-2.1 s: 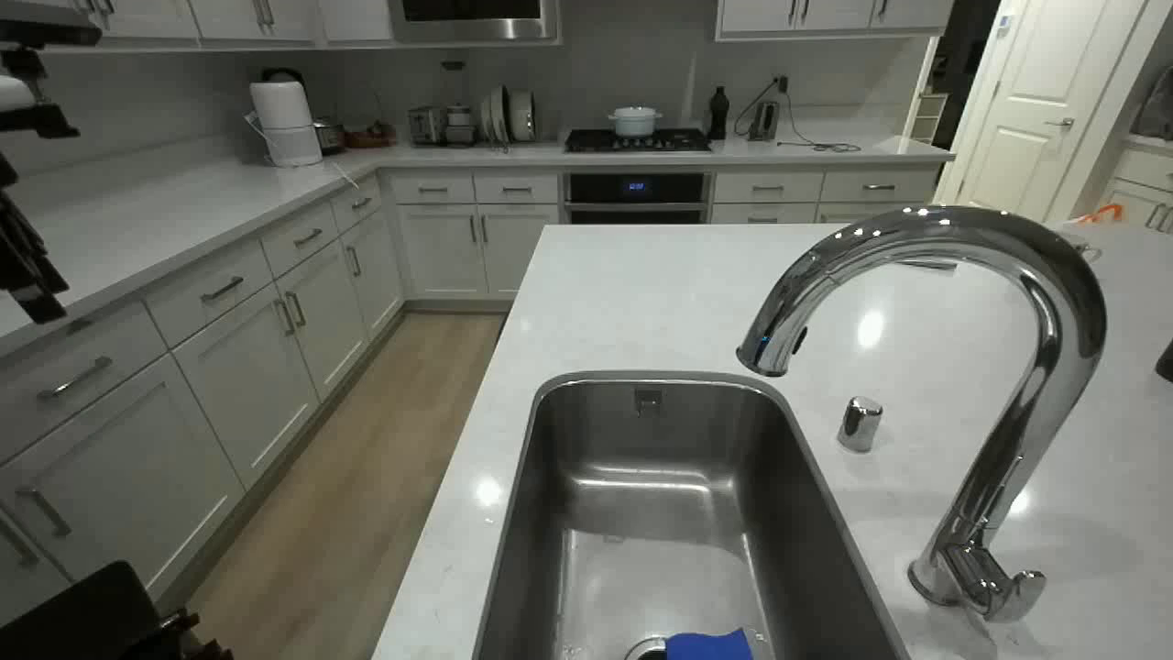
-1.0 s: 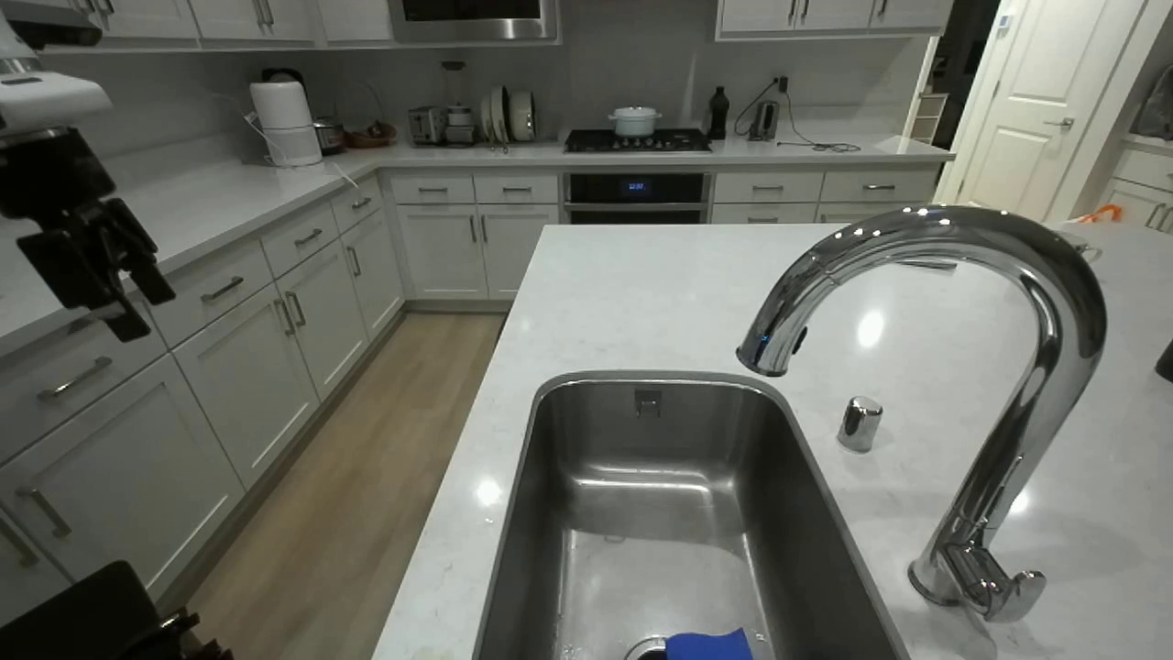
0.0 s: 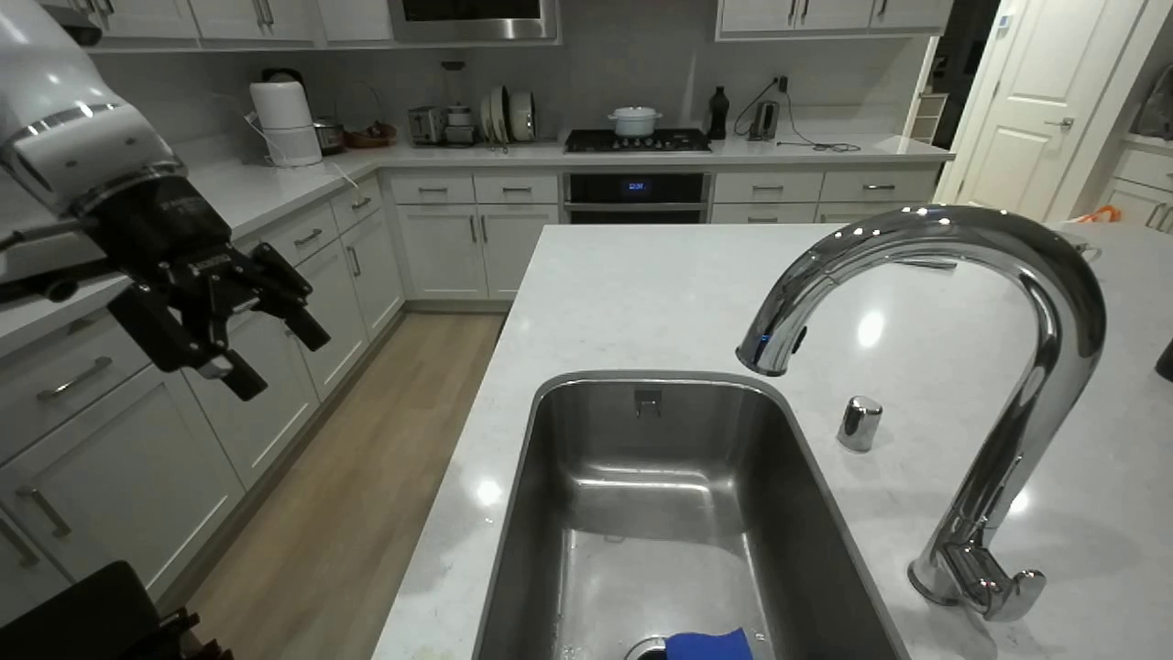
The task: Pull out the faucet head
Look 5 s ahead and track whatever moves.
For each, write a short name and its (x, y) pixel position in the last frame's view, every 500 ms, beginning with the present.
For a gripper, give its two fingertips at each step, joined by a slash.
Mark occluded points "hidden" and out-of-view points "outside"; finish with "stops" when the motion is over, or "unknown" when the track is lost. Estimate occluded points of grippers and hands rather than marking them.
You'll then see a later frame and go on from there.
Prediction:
gripper: (263, 392)/(321, 347) (350, 413)/(403, 369) (468, 399)/(506, 361) (579, 401)/(597, 360) (654, 349)/(655, 317) (703, 325)/(699, 296) (747, 331)/(739, 302) (773, 331)/(766, 303) (791, 335)/(784, 308) (802, 346)/(797, 323) (818, 356)/(817, 348)

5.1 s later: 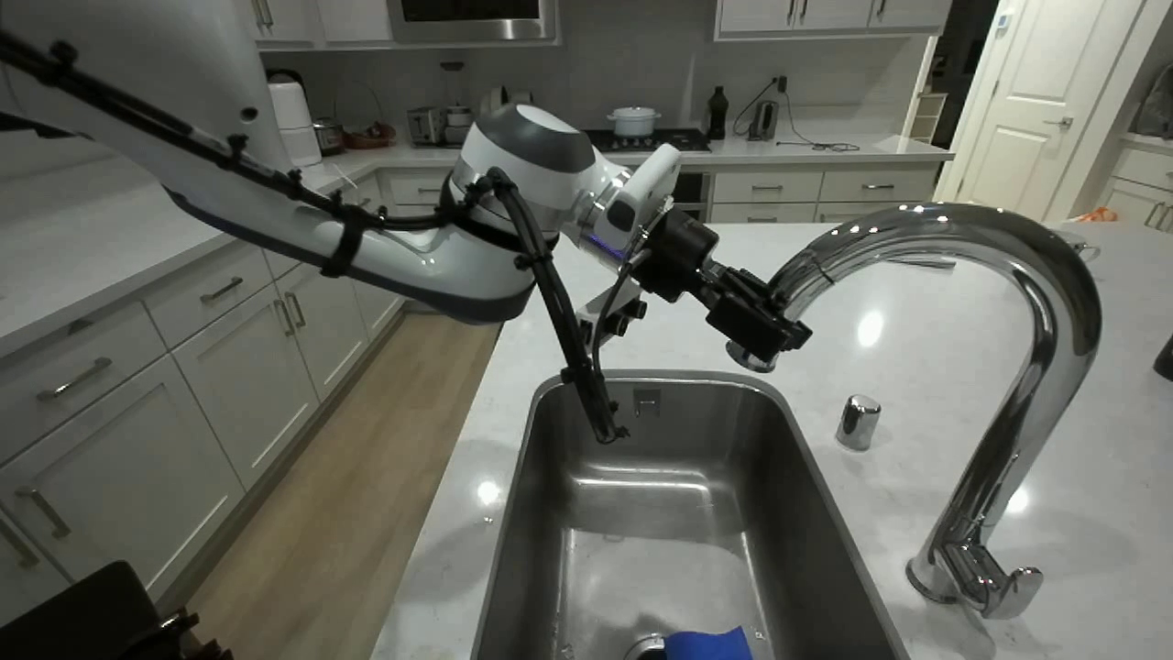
chrome faucet head: (773, 315) (762, 312) (743, 317) (716, 342) (685, 379) (647, 425) (634, 454) (667, 468) (716, 426) (726, 416) (780, 413)
gripper: (820, 357)/(819, 350) (816, 354)/(815, 350) (781, 363)/(781, 362) (754, 383)/(754, 382) (720, 421)/(720, 420) (675, 469)/(675, 468) (641, 505)/(641, 501) (594, 552)/(595, 525) (530, 568)/(533, 528) (507, 535)/(508, 494) (471, 482)/(470, 443)

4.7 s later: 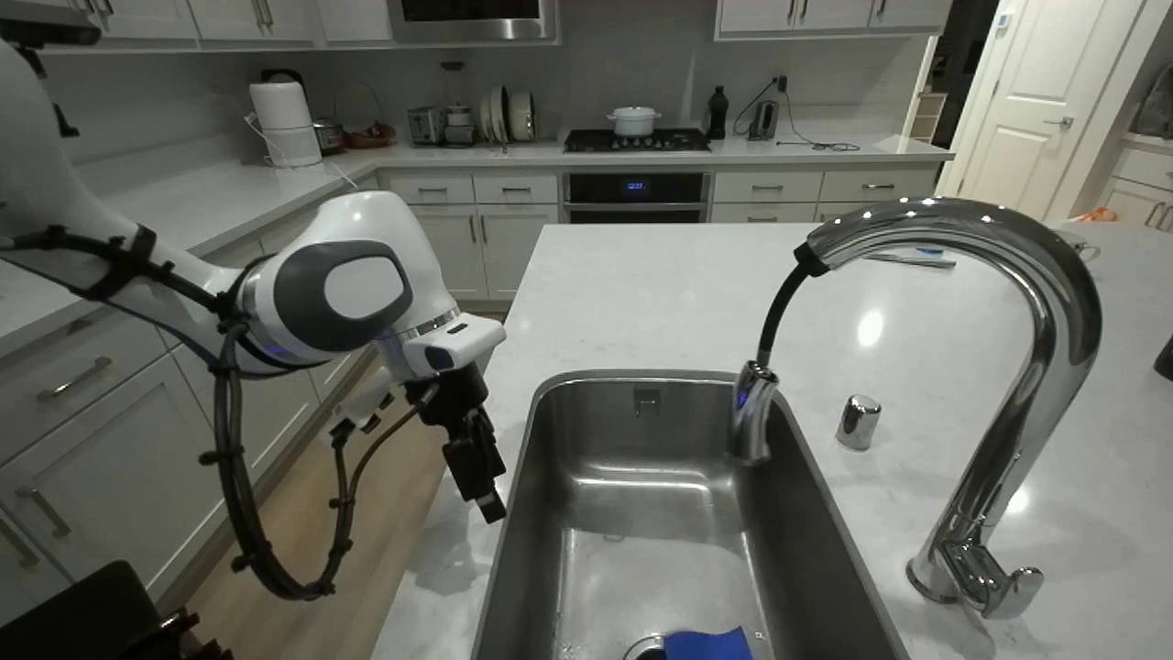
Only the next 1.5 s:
chrome faucet head: (751, 414) (789, 413) (758, 420) (755, 418)
gripper: (498, 518)/(498, 477) (453, 465)/(453, 427) (414, 417)/(420, 382) (408, 404)/(416, 370)

